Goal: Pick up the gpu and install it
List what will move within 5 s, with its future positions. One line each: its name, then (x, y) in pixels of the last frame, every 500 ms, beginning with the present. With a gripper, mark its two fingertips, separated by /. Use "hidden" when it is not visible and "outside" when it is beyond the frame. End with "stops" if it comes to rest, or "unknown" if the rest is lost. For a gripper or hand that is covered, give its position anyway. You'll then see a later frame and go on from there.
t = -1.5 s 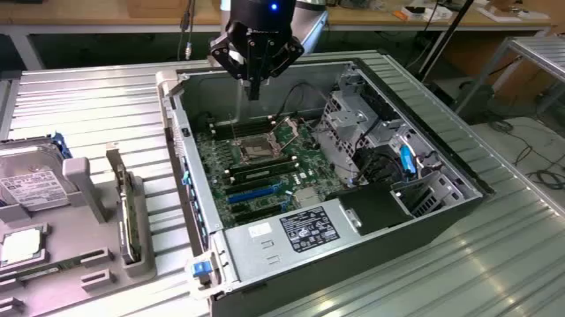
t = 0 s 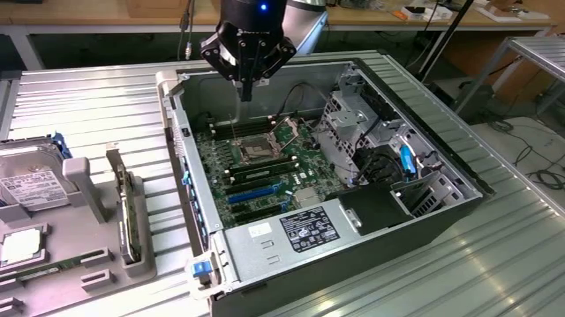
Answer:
gripper: (246, 97)/(246, 97) (244, 98)/(244, 98) (241, 98)/(241, 98) (238, 98)/(237, 98) (234, 98)/(234, 98) (230, 98)/(230, 98) (225, 98)/(225, 98) (220, 98)/(220, 98) (215, 99)/(215, 99) (211, 99)/(211, 99) (206, 100)/(205, 100)

